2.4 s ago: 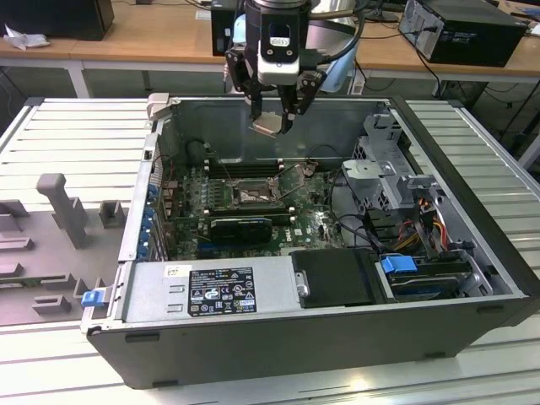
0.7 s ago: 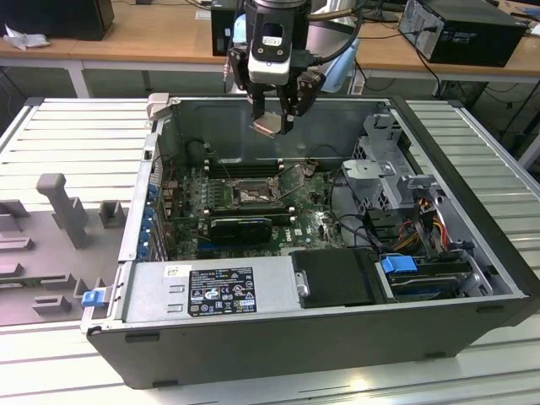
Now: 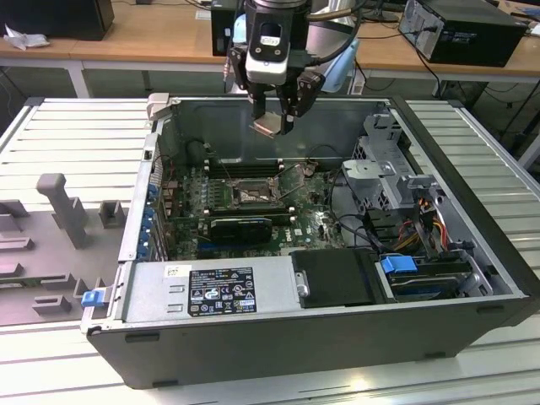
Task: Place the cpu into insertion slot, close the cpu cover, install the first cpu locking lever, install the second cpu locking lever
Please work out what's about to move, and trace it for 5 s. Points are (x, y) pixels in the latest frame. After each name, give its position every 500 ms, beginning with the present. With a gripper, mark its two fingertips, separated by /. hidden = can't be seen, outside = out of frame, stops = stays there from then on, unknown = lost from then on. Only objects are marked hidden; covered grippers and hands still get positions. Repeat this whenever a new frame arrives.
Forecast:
gripper: (284, 133)/(261, 121) (284, 133)/(262, 121) (284, 134)/(262, 121) (284, 134)/(263, 121) (284, 135)/(264, 121) (284, 136)/(266, 121) (284, 137)/(267, 122) (284, 138)/(268, 122) (283, 139)/(270, 122) stops

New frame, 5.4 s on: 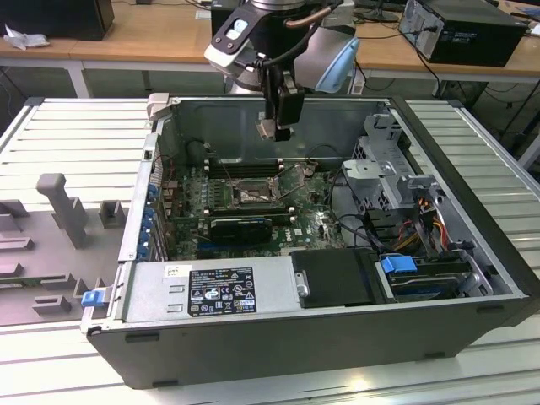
square silver CPU: (274, 128) (275, 129) (275, 129) (276, 130) (277, 131) (276, 132) (276, 133) (275, 135) (274, 138) (273, 141) (271, 144)
gripper: (281, 141)/(273, 123) (281, 142)/(275, 124) (280, 142)/(276, 124) (279, 143)/(277, 125) (278, 144)/(279, 126) (277, 145)/(278, 127) (278, 146)/(276, 128) (277, 147)/(275, 129) (278, 148)/(274, 130) (275, 154)/(271, 136) (274, 157)/(270, 139)

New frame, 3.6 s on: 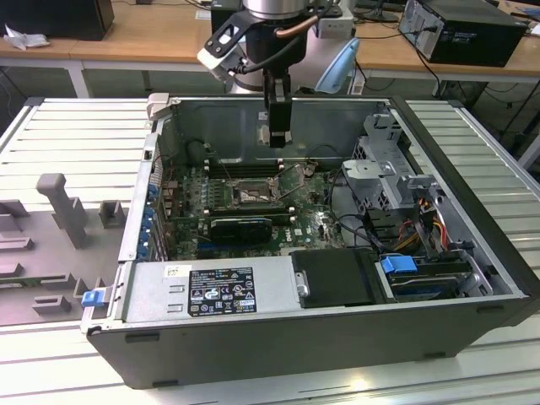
square silver CPU: (275, 135) (274, 138) (272, 142) (271, 145) (270, 148) (267, 154) (266, 159) (264, 164) (261, 169) (259, 174) (257, 178)
gripper: (277, 148)/(275, 130) (278, 149)/(273, 131) (275, 155)/(271, 137) (274, 158)/(270, 139) (273, 161)/(270, 143) (271, 166)/(267, 148) (270, 171)/(266, 153) (269, 177)/(265, 159) (265, 182)/(261, 163) (262, 187)/(259, 169) (261, 191)/(258, 173)

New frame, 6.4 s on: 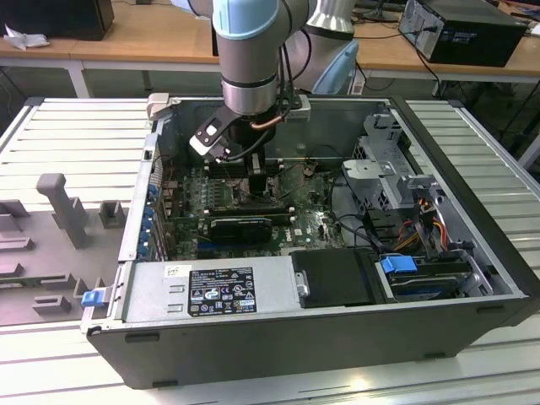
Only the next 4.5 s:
gripper: (257, 198)/(254, 181) (256, 201)/(254, 183) (256, 203)/(254, 186) (256, 204)/(254, 184) (256, 203)/(254, 182) (256, 200)/(254, 181) (256, 192)/(255, 189) (255, 189)/(255, 189) stops

